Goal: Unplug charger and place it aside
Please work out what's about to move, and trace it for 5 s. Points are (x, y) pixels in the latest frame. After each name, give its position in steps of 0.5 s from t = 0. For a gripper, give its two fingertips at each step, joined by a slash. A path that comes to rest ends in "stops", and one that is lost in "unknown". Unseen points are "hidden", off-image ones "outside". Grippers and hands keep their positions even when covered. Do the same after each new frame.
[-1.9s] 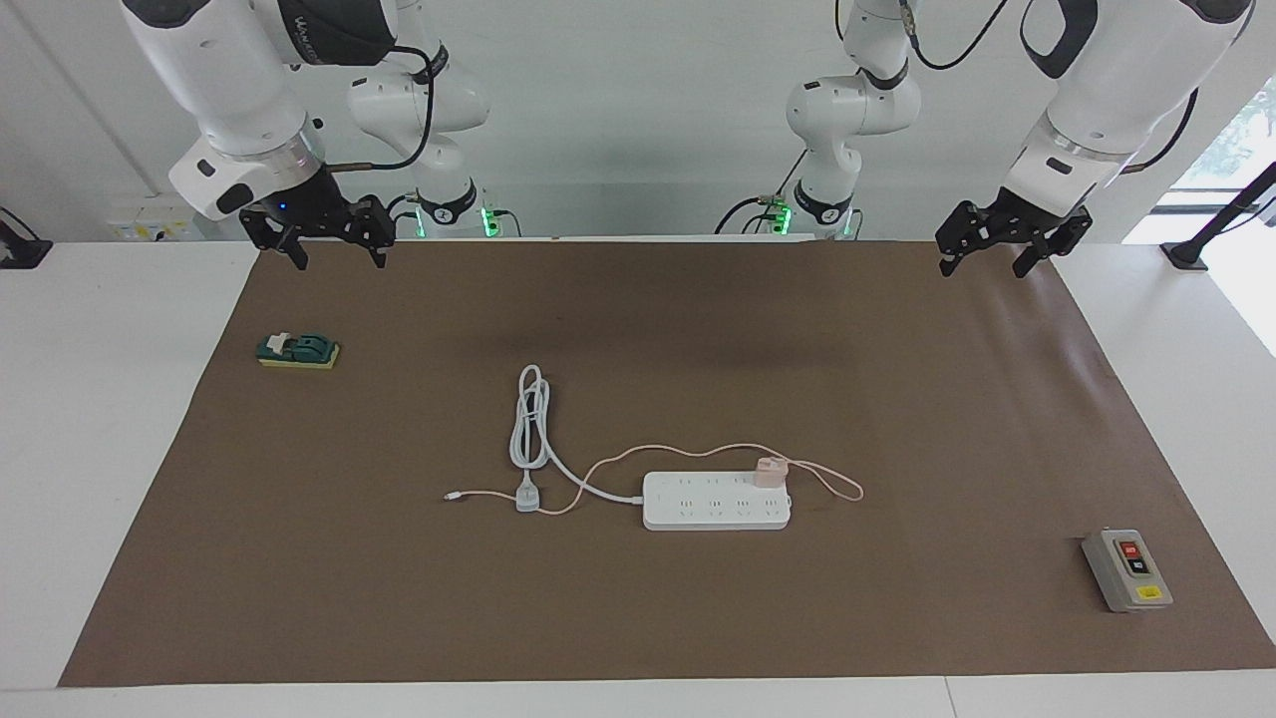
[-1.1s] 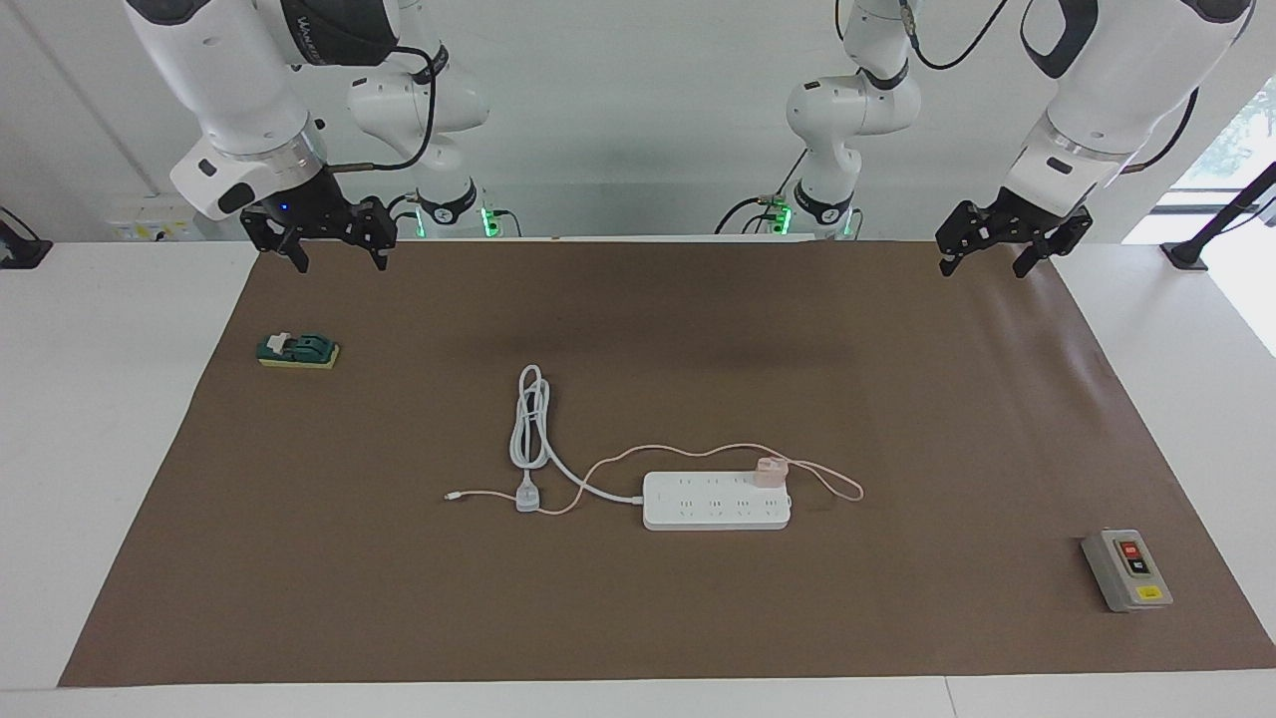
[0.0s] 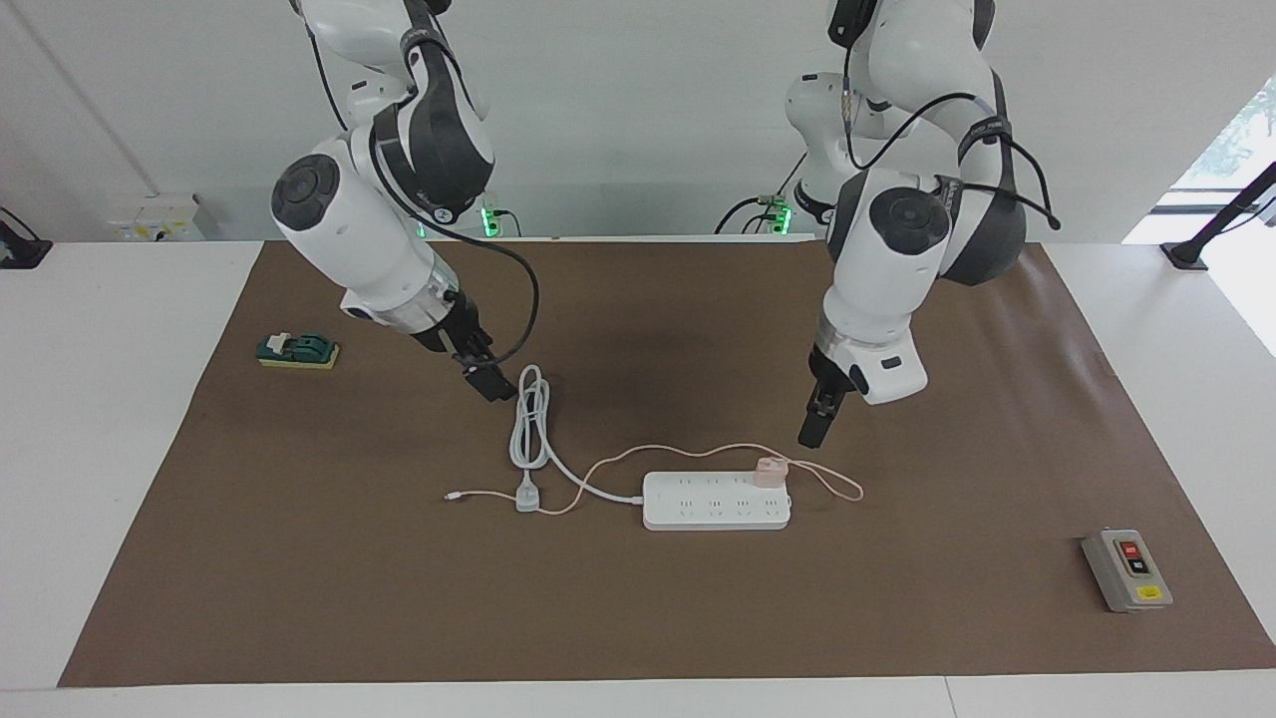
pink charger with cable: (772, 473) (772, 473) (772, 473) (772, 473) (772, 473) (772, 473) (772, 473) (772, 473) (772, 472) (773, 465) (780, 445)
robot's left gripper: (812, 440)/(830, 391) (794, 490)/(793, 434) (797, 504)/(789, 449) (780, 505)/(772, 452) (779, 490)/(772, 440) (780, 494)/(773, 443) (778, 488)/(775, 457) (778, 485)/(775, 467) (778, 484)/(776, 467) (780, 478)/(778, 460) (785, 461)/(785, 443)
robot's right gripper: (484, 346)/(507, 391) (567, 404)/(572, 456) (616, 424)/(618, 477) (644, 451)/(645, 505) (658, 471)/(658, 526) (669, 468)/(672, 522) (672, 464)/(679, 516) (666, 468)/(674, 519) (659, 474)/(665, 526) stops

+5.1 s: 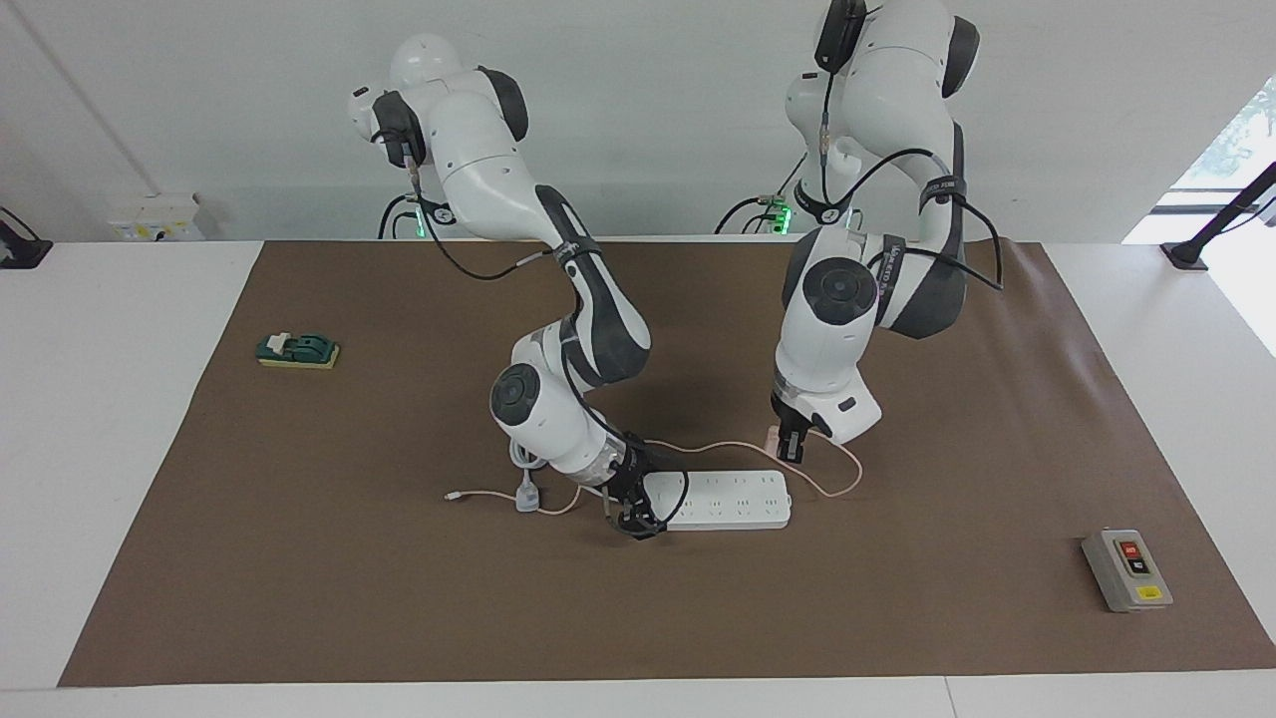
pink charger with cable: (782, 441) (806, 414) (869, 378) (908, 357) (890, 357) (913, 369) stops
robot's left gripper: (787, 453)/(790, 435) (804, 416)/(817, 402) (871, 380)/(889, 373) (895, 355)/(913, 352) (888, 350)/(908, 348) (953, 337)/(1003, 332) (1022, 309)/(1080, 300) (1076, 280)/(1138, 269) (1028, 283)/(1094, 278) (964, 275)/(1032, 276) (942, 273)/(1010, 275)
robot's right gripper: (655, 479)/(660, 528) (642, 476)/(648, 530) (619, 448)/(624, 502) (589, 426)/(602, 477) (446, 368)/(494, 395) (362, 329)/(424, 340) (297, 286)/(365, 292) (288, 261)/(356, 267) stops

